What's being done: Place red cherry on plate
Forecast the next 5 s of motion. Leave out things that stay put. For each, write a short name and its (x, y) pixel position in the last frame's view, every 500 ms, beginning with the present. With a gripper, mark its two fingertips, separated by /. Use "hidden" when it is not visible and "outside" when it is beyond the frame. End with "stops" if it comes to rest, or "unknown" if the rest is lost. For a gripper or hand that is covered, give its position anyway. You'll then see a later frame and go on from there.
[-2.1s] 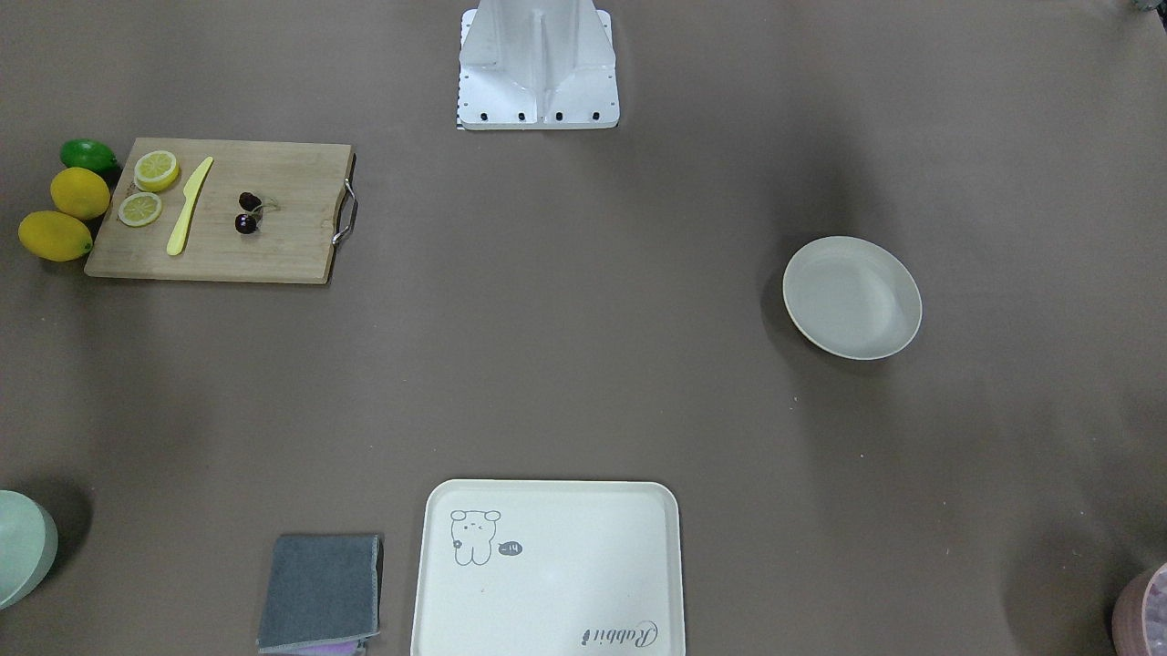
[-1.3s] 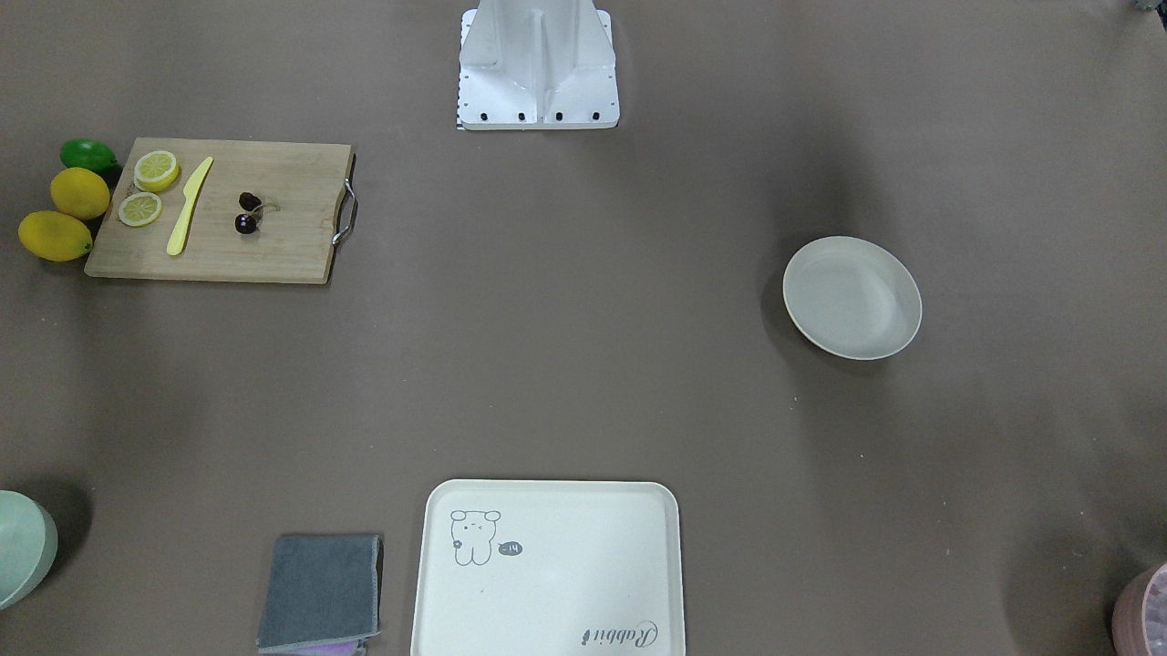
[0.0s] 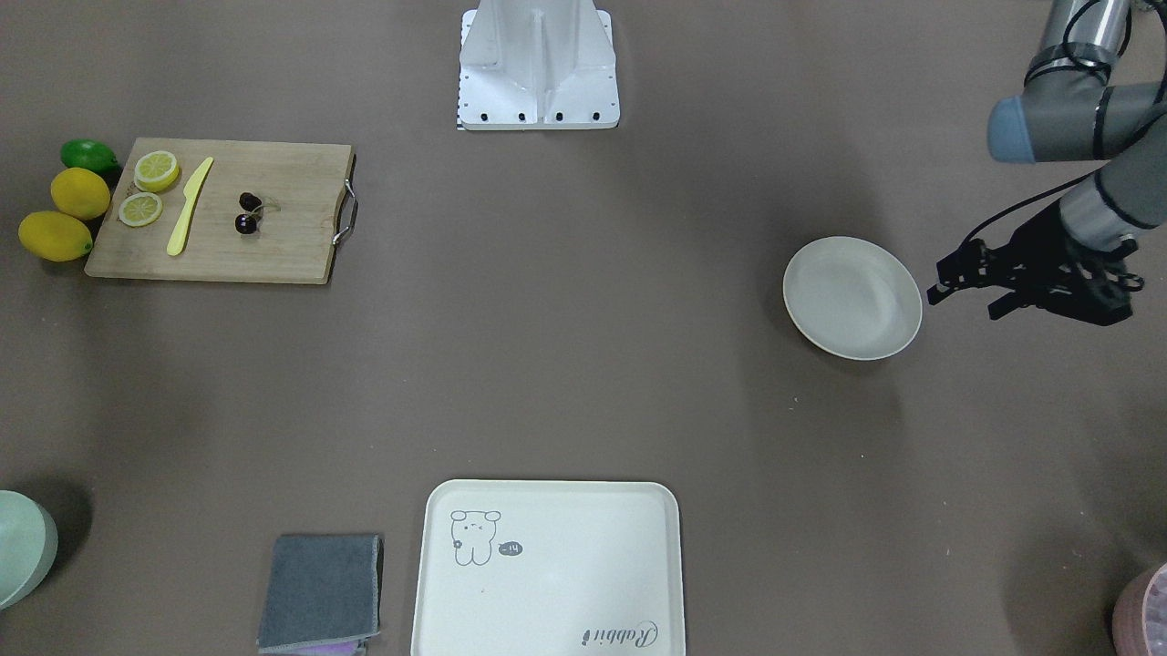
round cream plate: (852, 297) (840, 299) (829, 302) (818, 304) (693, 299) (579, 290) (525, 275) stops
robot's left gripper: (989, 314)/(932, 299) (935, 331)/(889, 319) (898, 326)/(894, 326) (883, 311)/(881, 310) (814, 299)/(812, 299) (633, 279)/(631, 279) (592, 265)/(588, 265) (629, 270)/(587, 271) (795, 285)/(731, 280) (1071, 290)/(1002, 280) outside

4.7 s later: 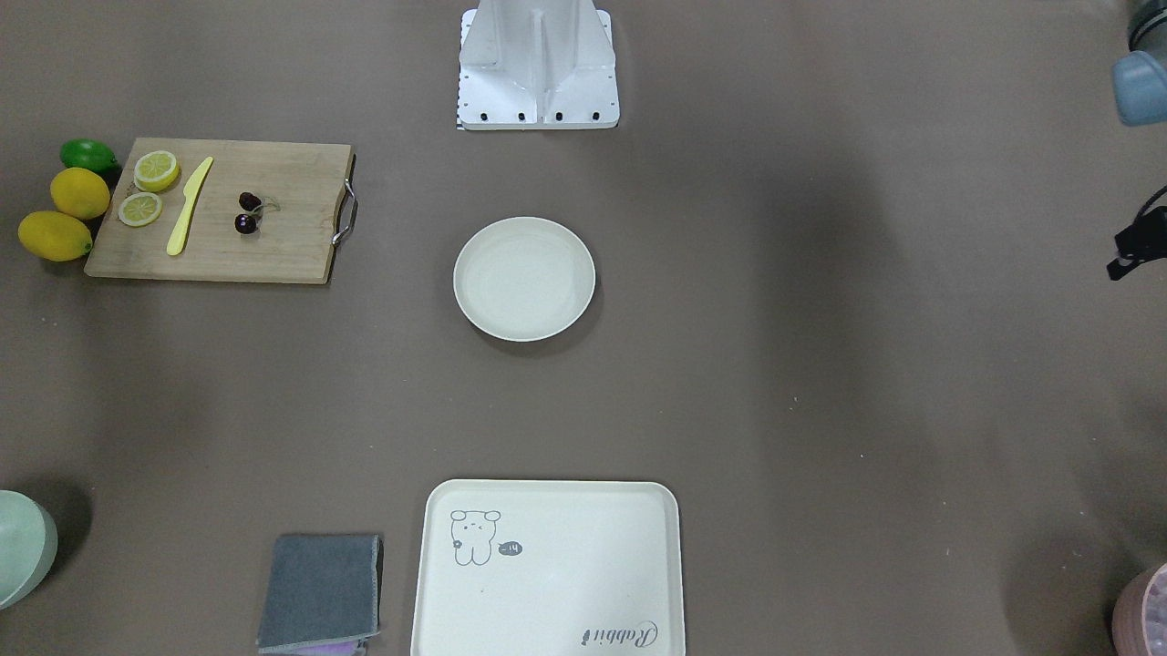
robot's left gripper: outside/(1110, 275) outside outside outside outside stops
robot's right gripper: outside outside (139, 252)/(57, 259) (267, 202)/(196, 209) (246, 202)/(178, 212) (236, 217)/(173, 225) (266, 217)/(205, 222) (274, 220)/(215, 224) (271, 223)/(229, 225) (266, 227)/(252, 228) (299, 246)/(283, 246)

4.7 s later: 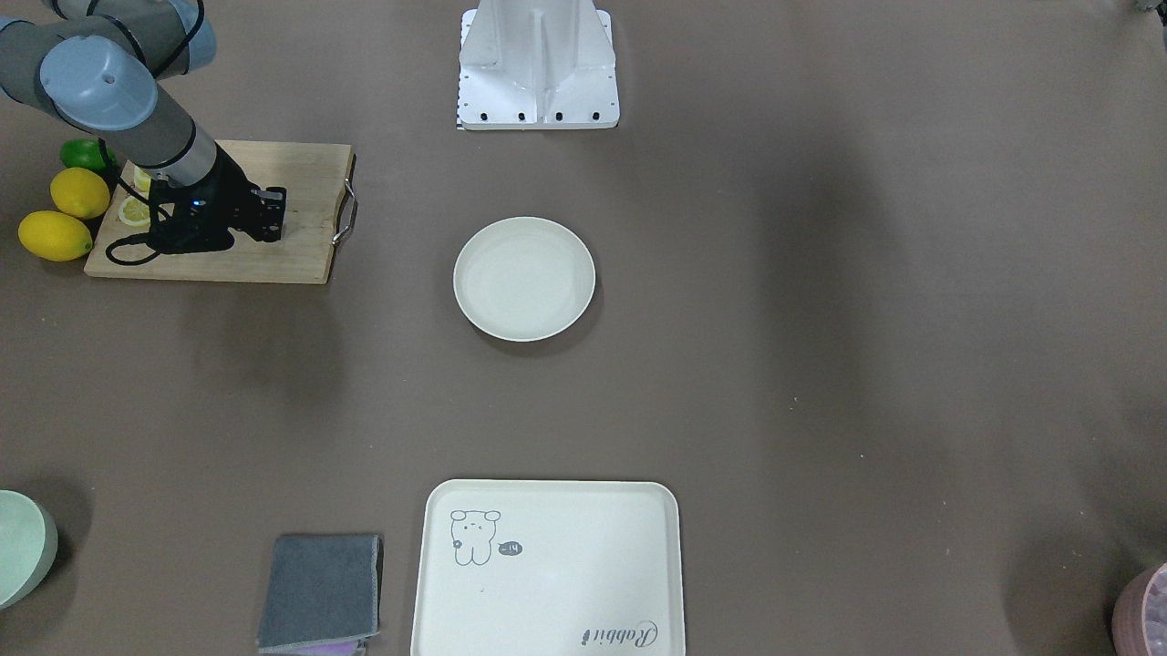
robot's right gripper: (277, 234)/(263, 235) (324, 241)/(308, 241) (427, 227)/(409, 226) (514, 228)/(498, 226) (528, 253)/(512, 251) (541, 259)/(492, 253) (433, 270)/(361, 262) (163, 276)/(68, 272) outside outside outside

